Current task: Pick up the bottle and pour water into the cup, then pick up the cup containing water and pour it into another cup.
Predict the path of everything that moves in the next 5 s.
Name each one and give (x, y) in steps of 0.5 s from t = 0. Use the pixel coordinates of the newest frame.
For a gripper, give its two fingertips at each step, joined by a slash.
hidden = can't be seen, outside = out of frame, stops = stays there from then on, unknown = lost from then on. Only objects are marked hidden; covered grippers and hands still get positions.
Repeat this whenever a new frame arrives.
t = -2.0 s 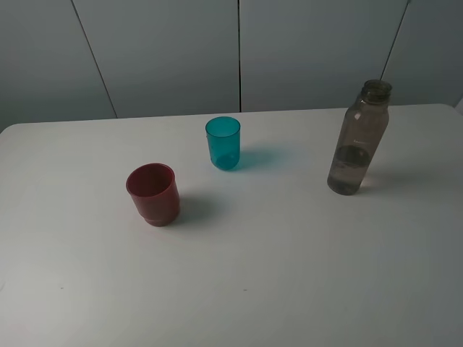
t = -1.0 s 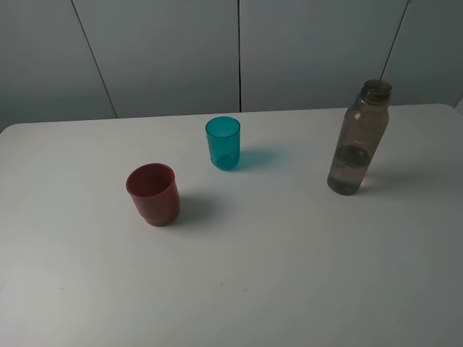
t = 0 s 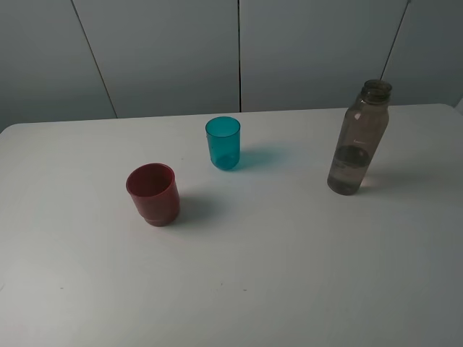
black robot gripper: outside outside outside outside (402, 127)/(402, 119) (358, 169)/(361, 164) (337, 197)/(342, 191) (344, 197)/(349, 191) (342, 191)/(365, 186) (332, 178)/(371, 174) (323, 165)/(367, 161)

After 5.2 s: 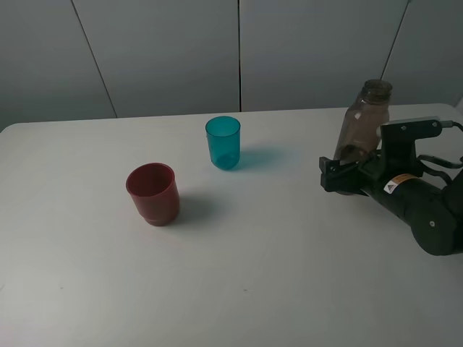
smoky transparent bottle: (360, 139) (360, 139) (360, 139) (360, 139) (359, 137) (358, 133) (341, 80) (305, 63) (287, 66) (276, 74) (271, 82)
black robot gripper: (322, 163)/(366, 158) (325, 154)/(370, 150) (323, 156)/(368, 151) (323, 155)/(368, 150) (325, 154)/(367, 149) (327, 152)/(366, 147) (310, 104)/(347, 99) (281, 89)/(315, 83) (273, 94)/(302, 80) (270, 102)/(294, 79) (271, 108)/(289, 80)

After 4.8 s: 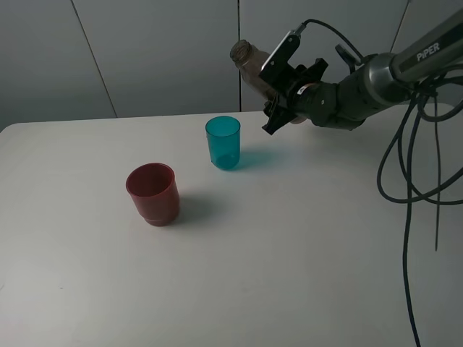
smoky transparent bottle: (270, 82) (273, 83) (274, 86) (275, 85) (275, 82) (274, 79) (275, 79) (275, 78) (272, 76) (268, 74) (265, 72)
black robot gripper: (266, 108)/(289, 82) (276, 109)/(290, 76) (284, 109)/(287, 72) (286, 106)/(284, 69) (288, 102)/(281, 64) (289, 98)/(278, 61) (290, 96)/(278, 60) (291, 94)/(276, 59) (290, 91)/(272, 57) (288, 87)/(267, 56) (287, 83)/(263, 54)

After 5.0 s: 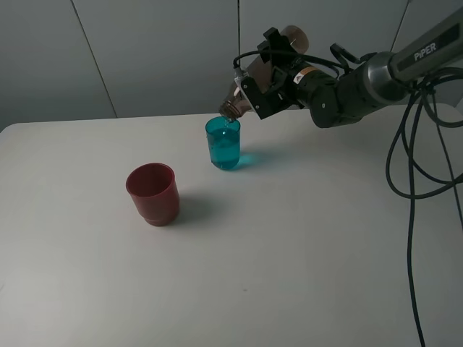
smoky transparent bottle: (265, 72) (263, 75) (266, 46) (290, 59) (316, 81) (326, 84) (340, 86) (344, 90) (341, 94) stops
black robot gripper: (287, 83)/(263, 54) (283, 87)/(263, 55) (269, 71)/(279, 41) (278, 84)/(302, 67) (292, 102)/(325, 98) (303, 105)/(336, 101) (318, 106)/(350, 102) (320, 108)/(352, 106) (317, 116)/(350, 113) (316, 126)/(352, 122) (316, 136)/(354, 130)

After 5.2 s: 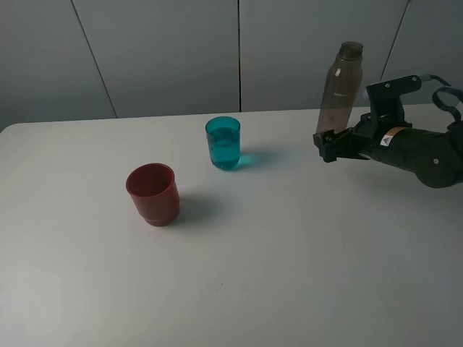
black robot gripper: (315, 140)/(354, 133) (275, 149)/(312, 134) (235, 159)/(269, 135) (219, 157)/(252, 133) (216, 159)/(249, 135) (214, 163)/(247, 139) (211, 163)/(243, 137) (205, 158)/(238, 134) (202, 156)/(235, 132) (200, 153)/(233, 131) (198, 151)/(232, 129)

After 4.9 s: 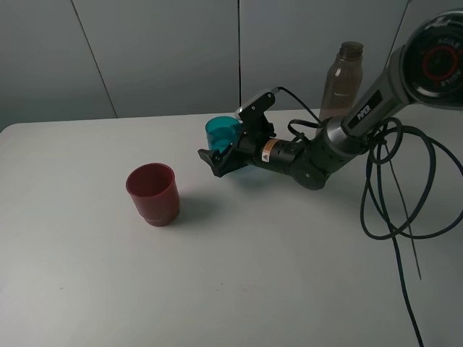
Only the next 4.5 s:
teal transparent cup: (224, 143) (224, 143) (224, 143) (222, 142) (220, 140) (218, 135) (207, 109) (184, 117) (176, 120) (170, 123)
black robot gripper: (199, 152)/(232, 129) (196, 152)/(231, 130) (193, 153)/(230, 132) (196, 149)/(229, 131) (198, 145)/(228, 130) (196, 141)/(226, 126) (184, 119)/(215, 104) (161, 132)/(191, 110) (157, 140)/(184, 111) (156, 143)/(173, 109)

